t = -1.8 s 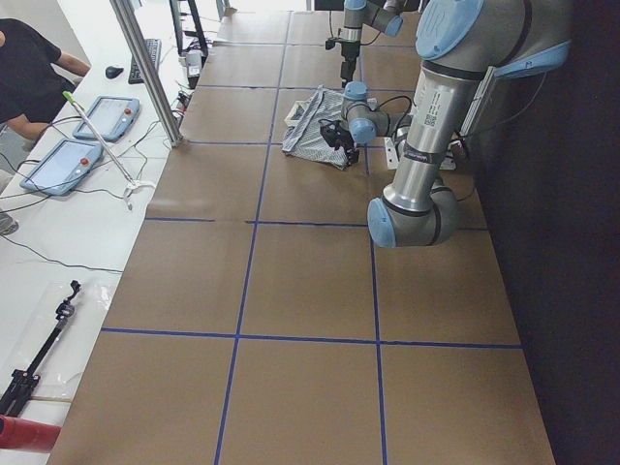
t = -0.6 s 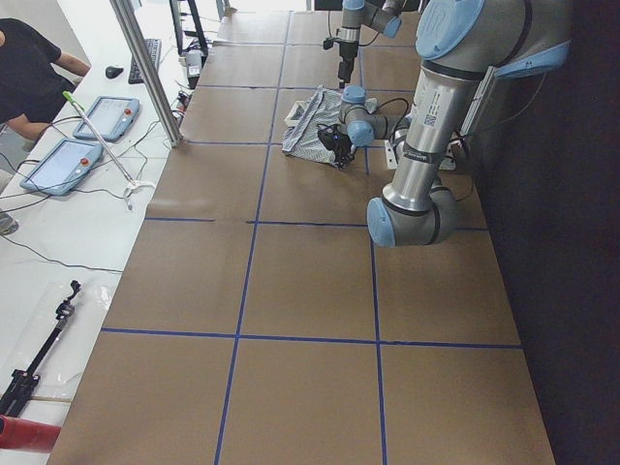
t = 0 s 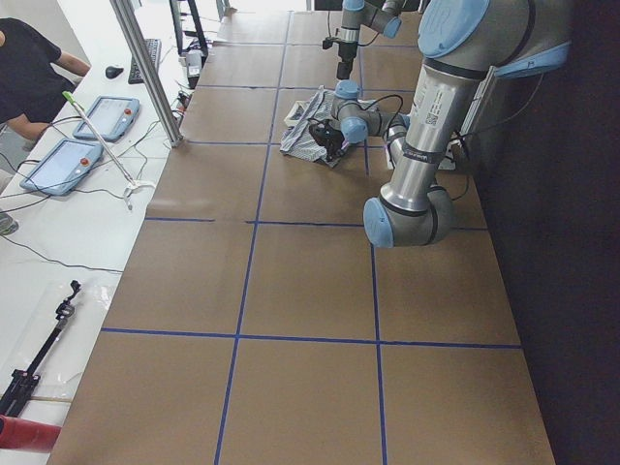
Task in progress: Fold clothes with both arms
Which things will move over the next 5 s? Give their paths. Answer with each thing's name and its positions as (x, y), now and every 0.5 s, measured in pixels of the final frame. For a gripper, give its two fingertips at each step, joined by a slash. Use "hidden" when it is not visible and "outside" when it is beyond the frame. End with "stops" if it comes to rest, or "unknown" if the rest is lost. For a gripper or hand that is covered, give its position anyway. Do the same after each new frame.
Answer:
striped shirt: (316, 129) (310, 135) (305, 142) (297, 146) (292, 148) stops
robot's left gripper: (329, 162)/(328, 161) (307, 166)/(307, 165) (270, 164)/(270, 164) (239, 160)/(239, 160) (228, 162)/(229, 156) (224, 164)/(228, 147) (238, 166)/(241, 148) (265, 155)/(268, 137) (281, 149)/(283, 131) stops
robot's right gripper: (341, 89)/(346, 84) (339, 90)/(345, 85) (338, 90)/(344, 85) (338, 90)/(343, 85) (337, 89)/(342, 85) (332, 89)/(338, 85) (326, 99)/(330, 90) (321, 120)/(321, 106) (323, 128)/(321, 113) (327, 130)/(324, 115) (328, 130)/(324, 115)

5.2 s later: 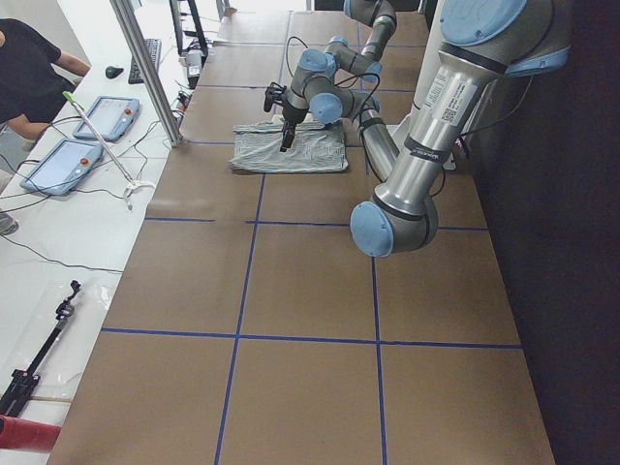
robot's right gripper: (328, 129)/(324, 114) (327, 123)/(323, 108) (326, 118)/(322, 103) (321, 119)/(317, 103) (313, 125)/(309, 109) (312, 126)/(308, 110) (311, 125)/(307, 109) (309, 123)/(305, 107) (303, 116)/(300, 100) (296, 107)/(292, 91) (282, 117)/(278, 101)

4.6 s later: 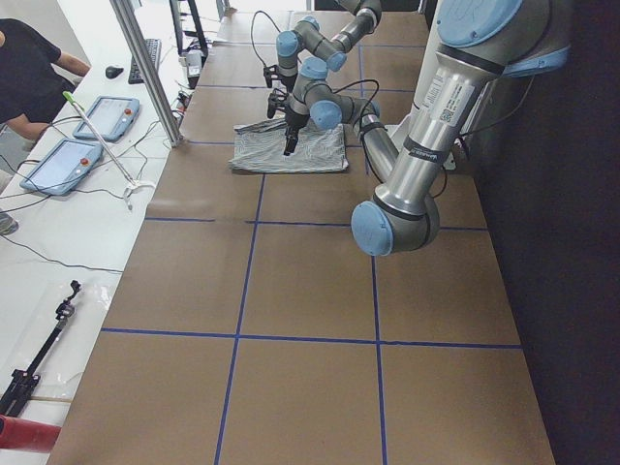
robot's left gripper: (286, 155)/(288, 137) (284, 155)/(287, 137) (285, 161)/(289, 143) (285, 162)/(289, 144) (285, 162)/(289, 144) (287, 161)/(290, 142) (294, 158)/(295, 139) (315, 156)/(310, 137) (342, 167)/(331, 151) (343, 177)/(330, 164) (345, 175)/(332, 161)
robot's right gripper: (293, 107)/(289, 91) (278, 121)/(274, 105) (275, 128)/(271, 113) (279, 130)/(274, 115) (276, 126)/(272, 111) (266, 100)/(261, 86) (264, 92)/(259, 78) (276, 92)/(274, 80) (294, 90)/(294, 79) stops

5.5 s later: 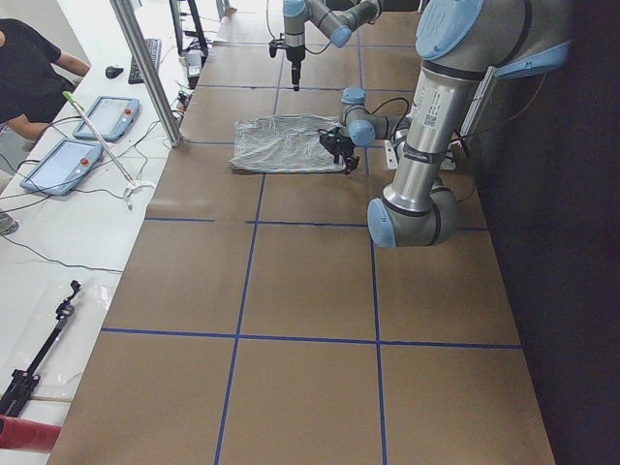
robot's left gripper: (347, 174)/(336, 163) (344, 169)/(342, 167) (346, 167)/(346, 167) (347, 163)/(347, 163) (346, 162)/(346, 162) (342, 159)/(342, 159) stops
robot's right gripper: (297, 92)/(299, 80) (297, 92)/(299, 80) (297, 92)/(299, 80) (301, 95)/(304, 84) (317, 113)/(325, 102) (326, 125)/(338, 116) (331, 134)/(345, 124) (333, 134)/(347, 125) (334, 134)/(346, 126) (334, 133)/(342, 128) (334, 131)/(337, 129)

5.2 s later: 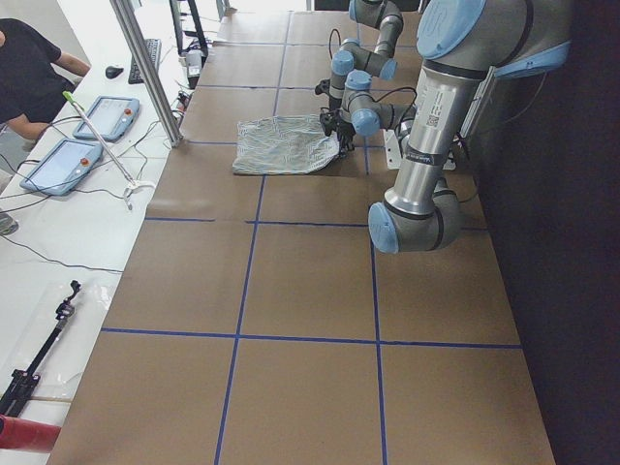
striped shirt: (289, 144) (297, 145) (306, 146) (308, 147) (303, 148) (299, 148) (293, 148) (286, 147) (281, 146) stops
robot's left gripper: (341, 155)/(341, 154) (344, 154)/(344, 154) (363, 154)/(363, 153) (363, 150)/(363, 150) (345, 156)/(345, 156) (337, 156)/(337, 156) (304, 153)/(304, 153) (256, 176)/(255, 171) (250, 185)/(246, 167) (246, 181)/(243, 161) (246, 182)/(243, 162)
robot's right gripper: (335, 131)/(336, 130) (337, 129)/(338, 128) (352, 129)/(353, 129) (354, 128)/(355, 128) (337, 125)/(338, 124) (328, 129)/(329, 128) (299, 126)/(300, 125) (256, 127)/(260, 125) (243, 123)/(255, 116) (247, 123)/(256, 112) (262, 131)/(265, 117)

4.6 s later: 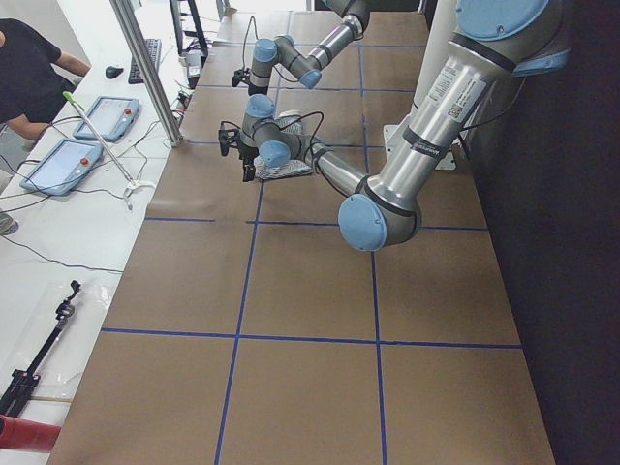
robot's left gripper: (246, 181)/(243, 161) (246, 183)/(243, 162) (247, 183)/(244, 163) (247, 185)/(244, 164) (243, 184)/(242, 162) (228, 194)/(234, 172) (213, 244)/(230, 221) (219, 296)/(245, 273) (233, 328)/(257, 301) (252, 343)/(270, 312) (250, 345)/(268, 313)
robot's right gripper: (251, 124)/(258, 112) (263, 133)/(266, 118) (260, 130)/(260, 114) (240, 112)/(242, 97) (231, 88)/(232, 74) (247, 42)/(245, 31) (274, 13)/(272, 5) (300, 6)/outside (312, 10)/(310, 4) (309, 9)/(307, 2) (307, 8)/(306, 1)

